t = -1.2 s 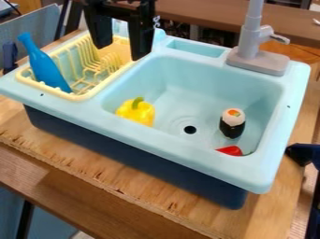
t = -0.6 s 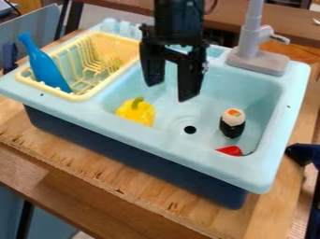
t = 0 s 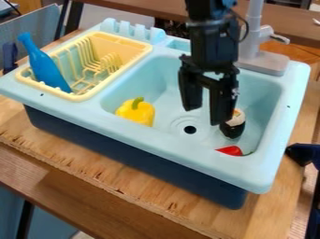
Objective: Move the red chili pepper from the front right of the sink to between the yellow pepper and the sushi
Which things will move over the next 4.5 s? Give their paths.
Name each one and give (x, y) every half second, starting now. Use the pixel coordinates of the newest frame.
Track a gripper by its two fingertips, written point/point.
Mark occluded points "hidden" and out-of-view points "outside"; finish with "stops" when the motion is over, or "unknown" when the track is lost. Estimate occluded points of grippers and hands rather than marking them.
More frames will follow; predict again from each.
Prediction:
red chili pepper: (221, 156) (221, 156) hidden hidden (207, 126) (202, 119) (198, 110) (196, 108) (193, 110) (190, 111)
black robot gripper: (193, 108)/(221, 123) (199, 130)/(227, 144) (206, 154)/(231, 167) (205, 141)/(227, 154) (204, 128)/(222, 140) (200, 116)/(218, 125) (198, 106)/(218, 113) (194, 105)/(217, 110) (187, 106)/(214, 111) (181, 107)/(211, 112)

